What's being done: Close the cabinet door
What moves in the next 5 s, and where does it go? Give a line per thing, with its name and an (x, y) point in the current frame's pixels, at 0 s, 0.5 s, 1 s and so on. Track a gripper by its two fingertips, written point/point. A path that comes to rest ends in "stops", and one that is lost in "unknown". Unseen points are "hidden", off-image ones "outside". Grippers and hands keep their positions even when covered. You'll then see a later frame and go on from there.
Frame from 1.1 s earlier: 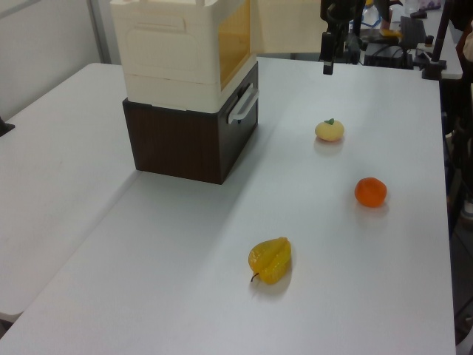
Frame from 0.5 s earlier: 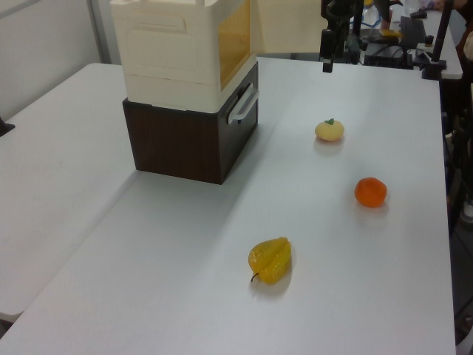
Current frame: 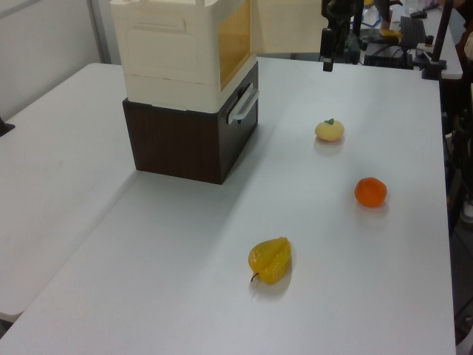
cream cabinet door: (302, 16) (302, 16) (302, 16) (302, 16) (302, 16) (302, 16) (302, 17) (286, 27) (260, 38) (237, 38) (237, 38)
gripper: (339, 58)/(329, 72) (335, 68)/(331, 75) (333, 68)/(333, 68) (336, 20)/(336, 20) outside outside outside (313, 8)/(313, 8) (261, 30)/(261, 30) (264, 42)/(264, 42) (299, 67)/(298, 67)

